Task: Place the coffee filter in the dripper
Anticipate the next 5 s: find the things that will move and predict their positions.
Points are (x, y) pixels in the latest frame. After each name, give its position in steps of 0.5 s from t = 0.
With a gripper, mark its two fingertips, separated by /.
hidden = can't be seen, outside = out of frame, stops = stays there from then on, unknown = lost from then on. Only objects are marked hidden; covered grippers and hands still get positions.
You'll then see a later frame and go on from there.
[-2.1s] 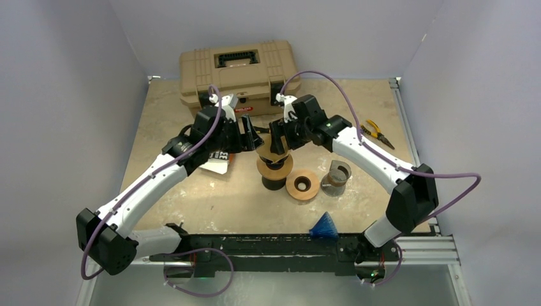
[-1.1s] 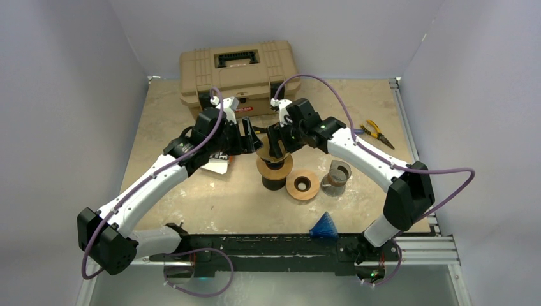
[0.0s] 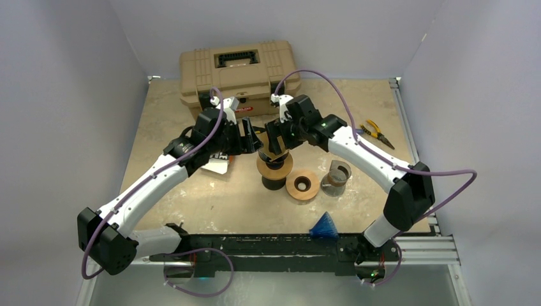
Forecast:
robot's left gripper: (245, 146)/(262, 144) (248, 146)/(263, 145) (250, 150)/(263, 149) (250, 151)/(264, 150) (252, 150)/(266, 149) (252, 150)/(265, 149) (251, 149)/(266, 148) (245, 135)/(263, 136) (235, 139)/(254, 144) (250, 150)/(266, 163) (252, 165)/(268, 178)
robot's right gripper: (270, 149)/(289, 139) (270, 148)/(289, 139) (270, 147)/(289, 138) (273, 135)/(294, 126) (282, 144)/(299, 138) (281, 147)/(297, 141) (282, 149)/(298, 143) (285, 137)/(302, 129) (288, 131)/(307, 121) stops

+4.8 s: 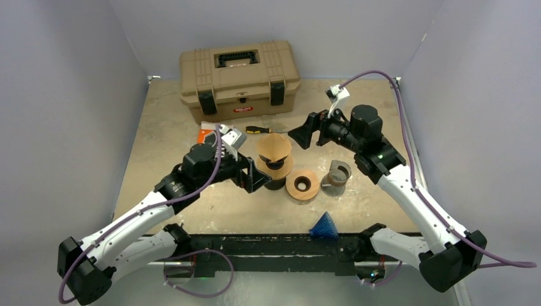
brown paper coffee filter: (274, 147) (274, 147) (274, 147) (274, 147) (274, 147) (275, 145) (276, 139) (276, 135) (276, 133) (277, 125) (281, 119)
dark dripper with wooden collar and base: (274, 167) (274, 167) (274, 167) (274, 167) (274, 166) (275, 165) (277, 157) (278, 153) (279, 151) (279, 143) (282, 138)
robot's left gripper: (255, 163)/(271, 177) (248, 182)/(266, 194) (247, 185)/(265, 197) (249, 182)/(266, 196) (255, 179)/(272, 193) (258, 176)/(274, 188) (260, 171)/(278, 181) (265, 166)/(284, 176) (268, 162)/(288, 172) (269, 155)/(288, 164) (273, 149)/(292, 158)
robot's right gripper: (289, 131)/(308, 122) (291, 130)/(310, 121) (291, 129)/(311, 120) (292, 128)/(312, 120) (295, 129)/(316, 121) (297, 127)/(319, 119) stops

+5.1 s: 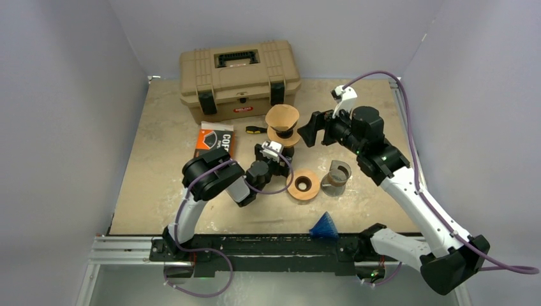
glass carafe: (336, 178) (336, 178) (336, 178) (336, 178) (335, 178) (333, 175) (328, 168) (315, 167) (296, 175) (273, 187) (262, 185)
robot's left gripper: (272, 149)/(292, 158) (256, 159)/(278, 168) (241, 163)/(264, 169) (238, 174)/(261, 177) (237, 166)/(261, 169) (235, 164)/(258, 165) (229, 165)/(253, 164) (224, 163)/(247, 160) (221, 161)/(242, 157) (216, 159)/(238, 154) (208, 159)/(231, 154)
robot's right gripper: (299, 129)/(321, 122) (301, 129)/(324, 122) (309, 149)/(333, 147) (319, 159)/(340, 163) (321, 168)/(332, 171) (324, 165)/(326, 165) (327, 160)/(327, 160) (322, 153)/(322, 153) (293, 170)/(293, 170) (267, 184)/(267, 184) (256, 184)/(256, 183)

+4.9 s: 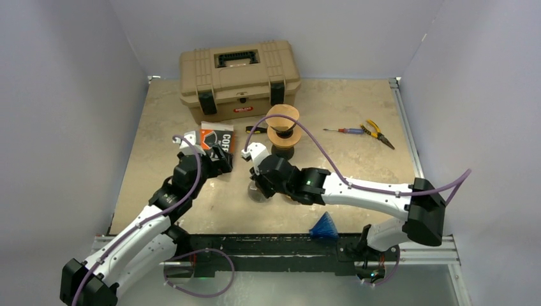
wooden ring holder: (297, 184) (297, 184) (297, 184) (297, 184) (297, 184) (297, 184) (297, 183) (297, 184) (297, 183) (296, 181) (297, 172)
robot's left gripper: (208, 159)/(231, 154) (208, 160)/(232, 155) (210, 160)/(233, 156) (213, 160)/(236, 158) (215, 162)/(237, 160) (218, 162)/(240, 161) (218, 163)/(240, 162) (218, 163)/(240, 162) (219, 163)/(241, 162) (221, 161)/(242, 159) (226, 160)/(247, 158)
robot's right gripper: (256, 183)/(257, 183) (245, 186)/(255, 175) (239, 187)/(256, 168) (268, 160)/(287, 148) (291, 166)/(311, 161) (296, 173)/(314, 172) (298, 175)/(314, 175) (297, 177)/(314, 176) (299, 177)/(310, 177) (301, 177)/(309, 177) (304, 167)/(312, 165)

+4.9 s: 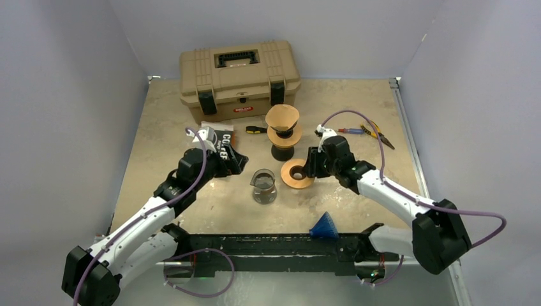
wooden ring holder: (297, 173) (296, 166) (289, 169) (277, 175) (267, 177) (264, 171) (263, 174) stops
robot's left gripper: (226, 160)/(247, 158) (232, 162)/(252, 160) (235, 162)/(255, 160) (224, 165)/(247, 163) (220, 165)/(243, 163) (213, 165)/(237, 162) (211, 166)/(235, 163) (211, 166)/(235, 164) (211, 166)/(235, 164) (213, 158)/(237, 158) (226, 151)/(247, 151)
robot's right gripper: (304, 169)/(312, 168) (304, 161)/(313, 159) (297, 161)/(305, 158) (279, 172)/(287, 167) (272, 170)/(280, 166) (269, 164)/(278, 160) (268, 167)/(276, 163) (267, 168)/(277, 163) (263, 169)/(281, 161) (266, 169)/(285, 160) (281, 164)/(300, 160)

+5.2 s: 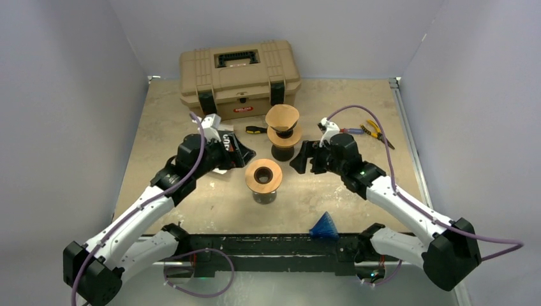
blue cone dripper: (324, 227) (324, 227) (324, 227) (324, 227) (320, 228) (316, 229) (311, 230) (304, 231) (294, 232) (289, 231) (285, 229)
robot's left gripper: (236, 154)/(255, 153) (280, 165)/(299, 171) (312, 192)/(333, 207) (311, 203)/(333, 217) (316, 211)/(332, 221) (317, 214)/(324, 219) (311, 214)/(320, 221) (307, 215)/(314, 222) (297, 217)/(300, 221) (291, 216)/(292, 217) (290, 213)/(291, 214)
robot's right gripper: (290, 163)/(309, 161) (300, 169)/(316, 169) (310, 172)/(324, 177) stops

